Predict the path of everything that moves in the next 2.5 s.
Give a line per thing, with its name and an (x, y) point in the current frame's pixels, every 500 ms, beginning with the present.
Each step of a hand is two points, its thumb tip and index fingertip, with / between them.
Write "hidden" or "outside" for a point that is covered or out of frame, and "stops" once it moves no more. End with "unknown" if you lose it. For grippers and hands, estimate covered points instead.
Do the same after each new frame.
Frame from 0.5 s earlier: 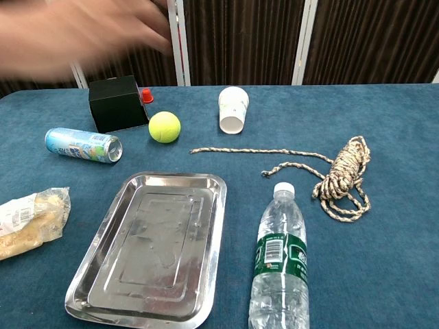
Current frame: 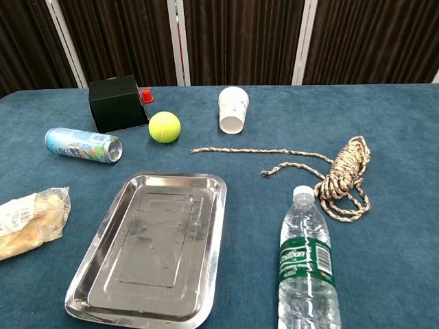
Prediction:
bread in plastic bag: (24, 223) (24, 223) (20, 215) (37, 181) (115, 179) (182, 221)
robot hand: outside outside (19, 236)/(37, 181) (53, 190)/(50, 147) (96, 166)/(102, 100) (104, 177)/(126, 86)

